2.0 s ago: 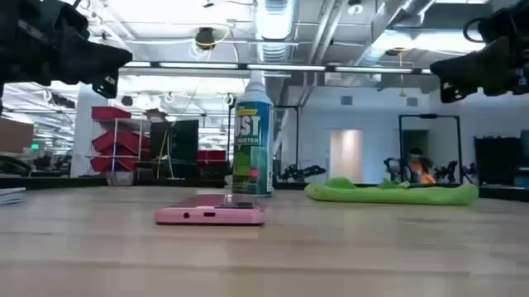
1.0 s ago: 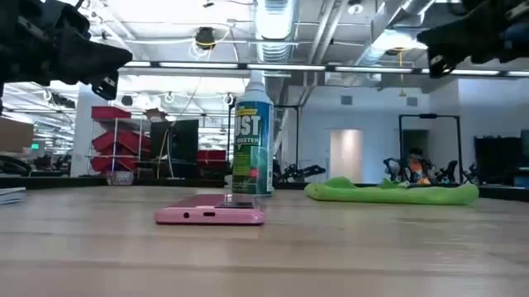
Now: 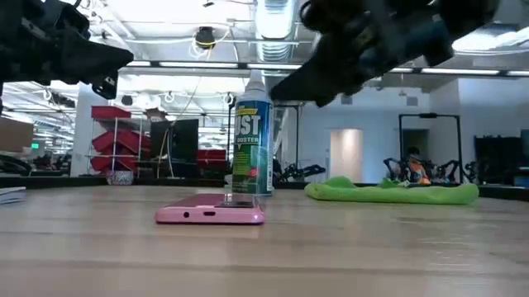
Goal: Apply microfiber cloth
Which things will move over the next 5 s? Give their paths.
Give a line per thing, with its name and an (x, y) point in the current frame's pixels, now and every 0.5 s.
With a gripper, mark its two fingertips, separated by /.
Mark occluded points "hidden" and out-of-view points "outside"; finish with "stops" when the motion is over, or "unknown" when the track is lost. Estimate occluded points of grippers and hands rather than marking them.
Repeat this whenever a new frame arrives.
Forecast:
pink smartphone: (216, 208) (216, 208) (216, 208) (218, 208) (229, 207) (246, 207) (259, 210) (269, 212) (278, 212) (321, 206) (318, 206)
left gripper: (134, 56)/(131, 59) (134, 57)/(131, 59) (134, 57)/(131, 60) (134, 58)/(131, 60) (134, 58)/(131, 60) (134, 58)/(131, 60) (134, 58)/(131, 60) (138, 83)/(135, 85) (144, 114)/(140, 116) (184, 87)/(179, 91) (227, 103)/(232, 120)
right gripper: (269, 93)/(271, 95) (243, 112)/(243, 111) (228, 139)/(227, 137) (231, 180)/(229, 177) (242, 196)/(239, 193) (256, 197)/(253, 194) (271, 199)/(267, 196) (280, 200)/(275, 197) (286, 200)/(282, 197) (320, 197)/(316, 194) (318, 198)/(314, 195)

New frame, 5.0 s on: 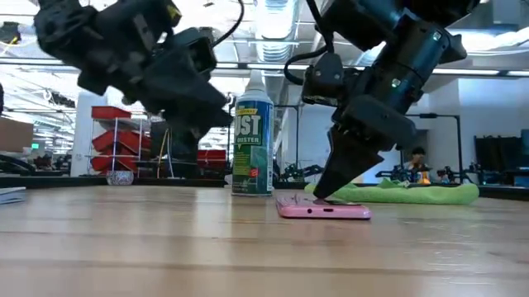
pink smartphone: (318, 206) (339, 207) (347, 208) (347, 208) (347, 208) (347, 208) (347, 208) (346, 208) (344, 208) (342, 208) (334, 208)
green and blue air duster can: (253, 135) (253, 135) (253, 135) (253, 135) (255, 135) (260, 135) (264, 135) stops
left gripper: (227, 103)/(232, 120) (235, 125)/(236, 141) (237, 130)/(233, 152) (270, 139)/(263, 164) (280, 147)/(271, 172) (274, 155)/(264, 176) (269, 163)/(257, 181) (276, 168)/(262, 186) (290, 171)/(275, 192) (300, 173)/(284, 196) (302, 174)/(288, 196)
right gripper: (318, 198)/(314, 195) (338, 184)/(334, 181) (361, 183)/(356, 180) (373, 184)/(367, 180) (381, 189)/(375, 185) (387, 197)/(379, 193) (392, 205)/(384, 201) (391, 209)/(383, 205) (386, 209)/(378, 205) (384, 210)/(375, 205) (377, 211)/(369, 206)

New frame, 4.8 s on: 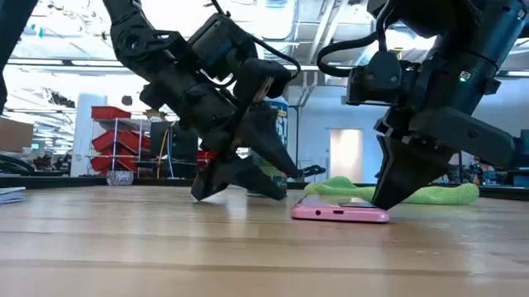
pink smartphone: (338, 208) (328, 208) (322, 208) (321, 208) (314, 208) (301, 207) (292, 205) (278, 203) (262, 201) (255, 200) (255, 200)
left gripper: (298, 176)/(283, 197) (308, 172)/(294, 194) (303, 175)/(288, 196) (288, 180)/(270, 204) (291, 178)/(272, 203) (293, 177)/(273, 200) (294, 177)/(274, 199) (295, 169)/(277, 190) (292, 127)/(278, 160) (258, 138)/(248, 159) (234, 175)/(226, 180)
right gripper: (379, 210)/(372, 206) (373, 211)/(366, 207) (369, 211)/(362, 207) (369, 211)/(361, 207) (362, 211)/(355, 207) (349, 209)/(343, 205) (339, 210)/(333, 206) (324, 211)/(317, 207) (309, 209)/(303, 205) (303, 208)/(297, 204) (295, 200)/(291, 196)

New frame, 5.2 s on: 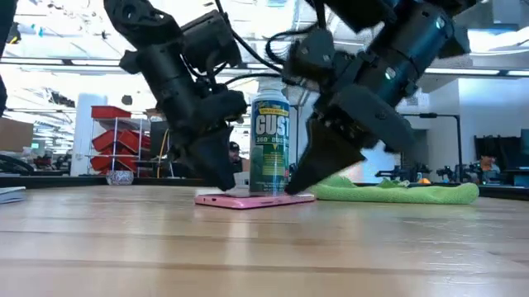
pink smartphone: (255, 200) (255, 200) (255, 206) (275, 213) (315, 220) (377, 219) stops
left gripper: (232, 186)/(226, 189) (238, 176)/(233, 177) (240, 173)/(236, 173) (239, 174)/(235, 174) (240, 173)/(236, 173) (248, 165)/(243, 167) (260, 159)/(253, 166) (272, 161)/(262, 178) (285, 164)/(270, 190) (296, 165)/(278, 196) (304, 162)/(284, 193)
right gripper: (290, 194)/(286, 191) (272, 188)/(269, 185) (270, 195)/(267, 191) (291, 201)/(285, 197) (330, 205)/(322, 200) (392, 180)/(385, 176) (453, 202)/(445, 197) (461, 206)/(451, 201) (468, 211)/(457, 205) (468, 213)/(457, 207) (456, 210)/(445, 205)

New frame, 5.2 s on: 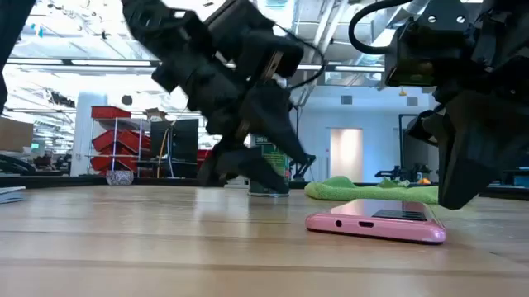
pink smartphone: (379, 219) (379, 219) (376, 219) (370, 218) (360, 217) (343, 215) (326, 213) (311, 211) (313, 211) (308, 209) (294, 200)
left gripper: (307, 161)/(287, 191) (315, 168)/(294, 198) (338, 163)/(317, 201) (335, 172)/(313, 205) (336, 178)/(314, 207) (345, 170)/(320, 201) (337, 164)/(314, 195) (317, 159)/(299, 190) (298, 183)/(278, 204) (310, 186)/(287, 200) (310, 186)/(288, 194)
right gripper: (451, 209)/(441, 204) (451, 209)/(441, 204) (451, 216)/(439, 211) (446, 228)/(432, 222) (432, 227)/(419, 222) (413, 226)/(401, 221) (394, 223)/(383, 218) (374, 219)/(365, 214) (374, 219)/(365, 214) (365, 219)/(355, 214) (339, 218)/(330, 214)

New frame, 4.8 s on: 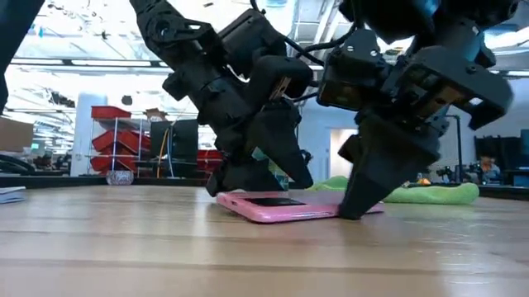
pink smartphone: (299, 205) (286, 193) (286, 166) (285, 139) (285, 112) (283, 116) (292, 119) (289, 80) (294, 65) (299, 50) (303, 39)
left gripper: (311, 186)/(287, 198) (310, 187)/(289, 187) (307, 163)/(291, 162) (305, 139)/(292, 136) (303, 115)/(293, 111) (307, 113)/(299, 111) (316, 118)/(307, 117) (310, 79)/(302, 79) (315, 65)/(306, 66) (319, 51)/(311, 52) (323, 40)/(314, 41)
right gripper: (350, 219)/(340, 214) (324, 216)/(316, 212) (331, 199)/(323, 195) (337, 182)/(331, 178) (344, 165)/(339, 161) (323, 128)/(319, 124) (339, 109)/(335, 105) (390, 59)/(386, 55) (369, 47)/(366, 44) (349, 35)/(345, 32) (332, 26)/(329, 22)

